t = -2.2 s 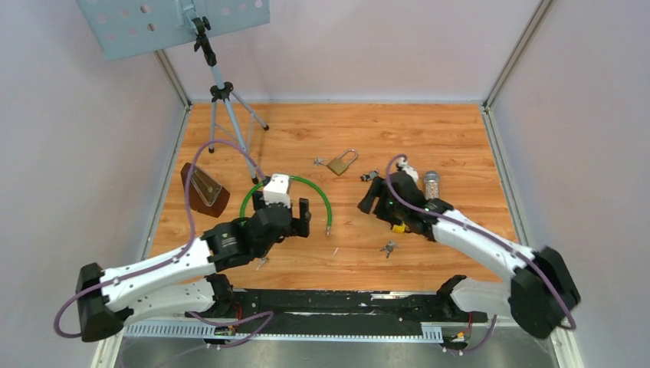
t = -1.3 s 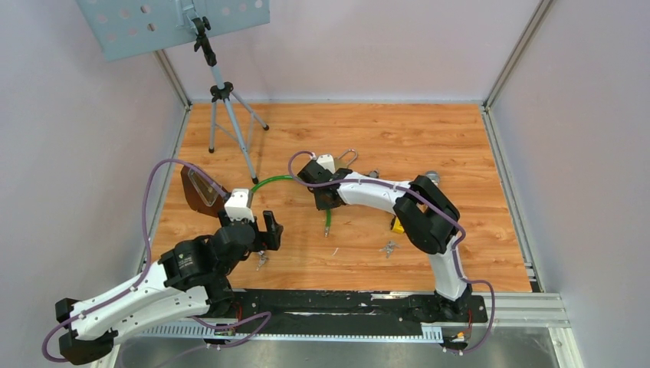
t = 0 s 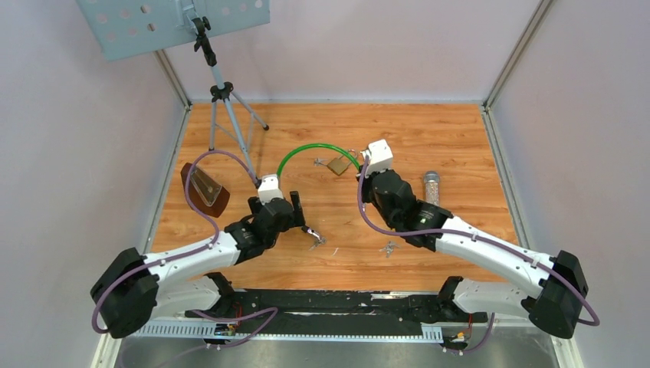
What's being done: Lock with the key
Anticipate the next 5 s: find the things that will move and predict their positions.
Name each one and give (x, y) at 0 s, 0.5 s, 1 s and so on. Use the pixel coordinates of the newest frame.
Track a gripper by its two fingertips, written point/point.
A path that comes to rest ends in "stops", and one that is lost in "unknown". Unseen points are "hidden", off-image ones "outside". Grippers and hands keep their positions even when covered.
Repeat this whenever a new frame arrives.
green cable lock: (319, 186) (318, 183) (318, 182) (317, 174) (301, 156) (295, 155) (290, 156) (286, 157) (286, 158) (286, 164) (284, 170)
silver cable-lock keys on a ring: (318, 242) (319, 238) (317, 240) (323, 233) (327, 219) stops
robot's left gripper: (273, 211)/(300, 208) (287, 216)/(303, 211) (295, 212)/(299, 210) (302, 206)/(302, 206) (300, 188)/(300, 188) (302, 185)/(302, 185) (297, 183)/(297, 183) (298, 183)/(298, 183) (299, 183)/(299, 183) (298, 187)/(298, 187) (301, 190)/(301, 190)
robot's right gripper: (360, 174)/(362, 174) (359, 173)/(361, 172) (358, 174)/(359, 173) (352, 170)/(354, 170) (336, 149)/(338, 149) (322, 150)/(324, 149) (316, 159)/(318, 159) (321, 159)/(323, 159) (318, 163)/(320, 163) (319, 173)/(321, 172) (312, 178)/(314, 177)

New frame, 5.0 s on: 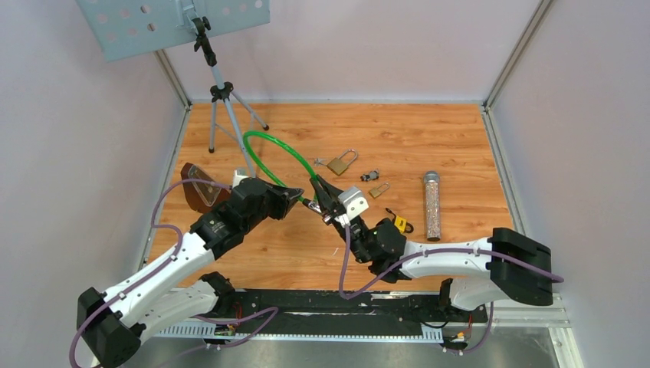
green cable lock: (283, 171) (283, 172) (286, 167) (291, 159) (291, 158) (291, 157) (291, 156) (291, 156) (290, 155) stops
silver cable-lock keys on a ring: (326, 218) hidden hidden hidden hidden (328, 216) (329, 214) (329, 213) (327, 209) (325, 204) (327, 203)
robot's left gripper: (301, 191)/(301, 191) (303, 191)/(303, 191) (300, 192)/(300, 192) (302, 185)/(302, 185) (302, 184)/(302, 184) (302, 181)/(302, 181) (304, 179)/(304, 179) (304, 179)/(304, 179) (299, 182)/(299, 182) (295, 179)/(295, 179) (295, 177)/(295, 177)
robot's right gripper: (311, 179)/(313, 178) (308, 187)/(310, 186) (311, 186)/(313, 185) (311, 198)/(329, 184) (322, 205)/(342, 192) (325, 211)/(338, 205) (321, 219)/(329, 216) (322, 215)/(325, 213) (323, 212)/(324, 212) (322, 203)/(323, 202) (324, 204)/(325, 203)

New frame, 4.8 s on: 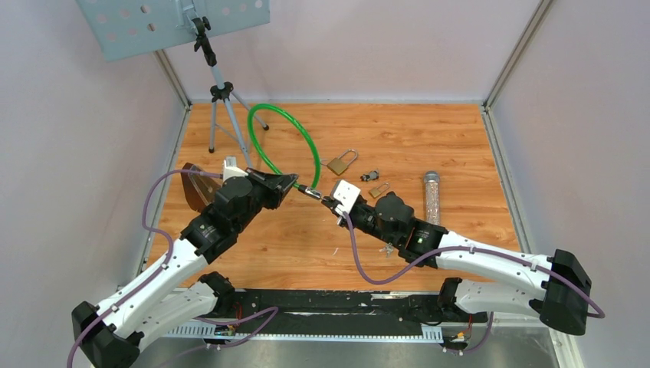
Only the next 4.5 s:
green cable lock: (284, 149) (290, 154) (278, 148) (296, 178) (306, 206) (306, 214) stops
silver cable-lock keys on a ring: (326, 200) (330, 208) (338, 214) (345, 207) hidden hidden hidden (307, 222) stops
robot's left gripper: (295, 176)/(295, 176) (298, 181)/(298, 181) (281, 174)/(281, 174) (289, 207)/(289, 207) (284, 228)/(286, 228) (271, 237)/(288, 228) (248, 228)/(272, 213) (232, 224)/(259, 212) (198, 218)/(229, 205) (184, 221)/(215, 218)
robot's right gripper: (323, 200)/(324, 199) (330, 213)/(330, 211) (339, 220)/(340, 219) (349, 209)/(350, 208) (340, 207)/(341, 206) (329, 212)/(330, 212) (304, 212)/(305, 212) (304, 211)/(316, 211) (379, 177)/(409, 185) (481, 182)/(498, 193)

